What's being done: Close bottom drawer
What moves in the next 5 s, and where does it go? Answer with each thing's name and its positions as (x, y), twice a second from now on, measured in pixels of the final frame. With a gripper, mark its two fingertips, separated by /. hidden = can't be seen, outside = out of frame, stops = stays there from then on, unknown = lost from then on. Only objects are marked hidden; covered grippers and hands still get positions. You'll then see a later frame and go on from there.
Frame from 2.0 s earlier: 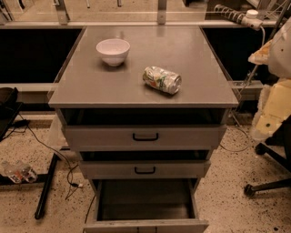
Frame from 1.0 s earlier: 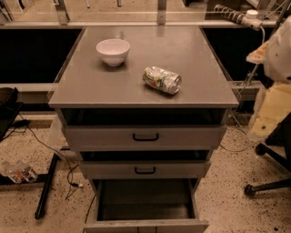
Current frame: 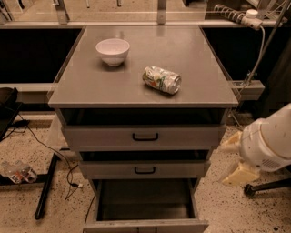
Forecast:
white robot gripper with yellow fingers: (220, 148)/(221, 182) (219, 157)/(221, 170) (218, 160)/(220, 167) (208, 167)/(209, 173) (201, 170)/(203, 176) (197, 174)/(199, 179) (194, 180)/(195, 185) (191, 196)/(192, 200) (187, 209)/(188, 213) (186, 210)/(187, 215) (184, 213)/(185, 217)

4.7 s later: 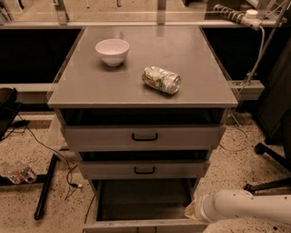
grey bottom drawer with black handle: (146, 207) (146, 207) (146, 207) (146, 207) (146, 207) (146, 207) (146, 207) (146, 207) (146, 207) (145, 199) (145, 186)
white robot gripper with yellow fingers: (185, 211)/(186, 215) (184, 214)/(185, 218) (182, 217)/(183, 222) (181, 223)/(182, 227) (179, 228)/(180, 231) (177, 230)/(178, 231) (175, 231)/(176, 231) (175, 231)/(175, 231) (175, 228)/(173, 231) (175, 219)/(170, 231) (171, 208)/(168, 227)

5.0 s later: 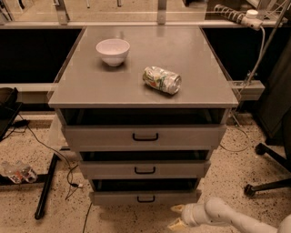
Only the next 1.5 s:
white robot gripper with yellow fingers: (171, 208)/(168, 227) (173, 202)/(169, 223) (175, 195)/(170, 218) (176, 191)/(170, 215)

